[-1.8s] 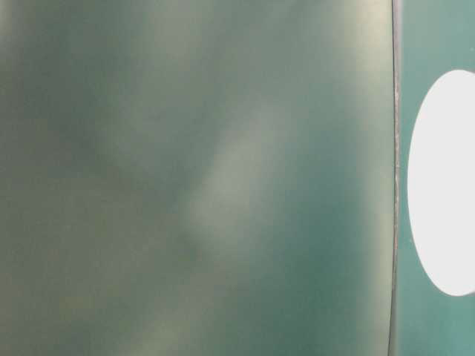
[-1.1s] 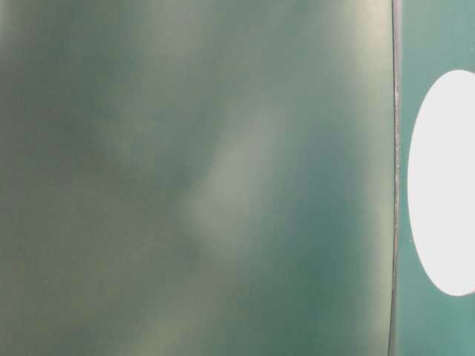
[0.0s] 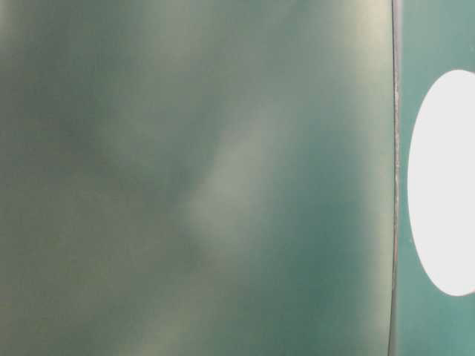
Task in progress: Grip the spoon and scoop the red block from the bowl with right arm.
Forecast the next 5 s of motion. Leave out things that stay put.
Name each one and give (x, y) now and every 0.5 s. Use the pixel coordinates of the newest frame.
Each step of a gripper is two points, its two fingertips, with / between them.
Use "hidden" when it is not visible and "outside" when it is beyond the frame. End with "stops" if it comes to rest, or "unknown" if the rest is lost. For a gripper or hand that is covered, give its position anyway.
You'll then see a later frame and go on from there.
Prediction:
red plastic spoon: hidden hidden hidden hidden hidden hidden hidden hidden (389, 22) (318, 42) (284, 50)

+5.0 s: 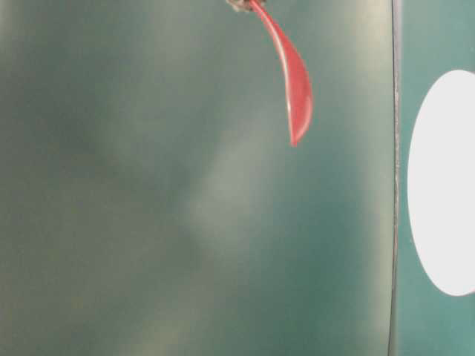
red plastic spoon: (282, 50) (303, 39) (356, 69) (391, 79) (426, 89) (444, 98) (443, 135) (439, 165) (433, 182) (431, 182) (432, 179)
black robot gripper: (245, 7)/(259, 2) (261, 3)/(269, 1) (324, 49)/(328, 44) (362, 65)/(366, 60) (400, 81)/(404, 76) (422, 92)/(425, 88) (421, 129)/(423, 125) (415, 159)/(418, 154) (408, 175)/(411, 170) (405, 174)/(408, 169) (407, 169)/(410, 164)

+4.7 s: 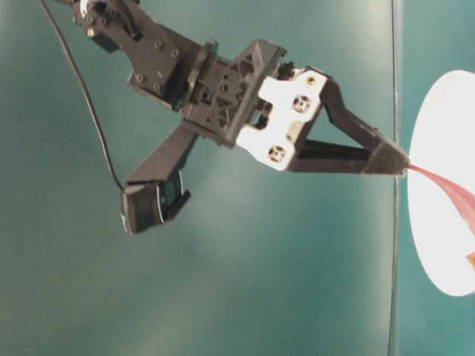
red plastic spoon: (431, 177) (433, 180) (434, 180) (430, 173) (426, 166) (402, 118) (411, 110) (446, 112) (446, 152) (429, 170) (410, 179)
small orange-red block: (474, 262) (472, 263) (470, 264) hidden hidden hidden hidden hidden (474, 242) (458, 247) (438, 254)
black robot gripper: (405, 168)/(408, 163) (408, 169)/(412, 164) (410, 168)/(414, 163) (406, 159)/(411, 154) (403, 149)/(408, 144) (372, 104)/(376, 99) (381, 99)/(385, 94) (424, 105)/(427, 100) (423, 144)/(426, 139) (406, 159)/(410, 154) (387, 166)/(391, 160)

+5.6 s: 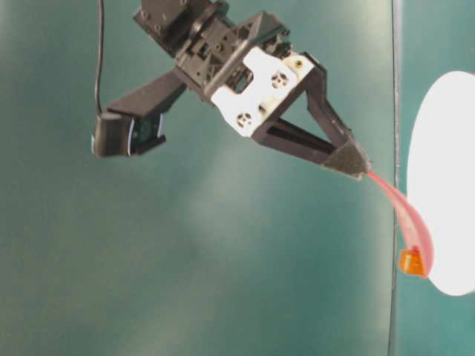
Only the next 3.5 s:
red plastic spoon: (387, 191) (387, 168) (387, 146) (377, 129) (321, 137) (266, 145) (250, 147) (249, 148)
small orange-red block: (412, 263) (409, 237) (406, 210) (394, 190) (340, 195) (286, 202) (270, 205) (267, 205)
black robot gripper: (363, 174)/(369, 168) (365, 146)/(371, 141) (366, 119)/(374, 114) (357, 97)/(365, 93) (296, 107)/(305, 103) (239, 117)/(249, 112) (226, 119)/(237, 113) (224, 119)/(236, 113)

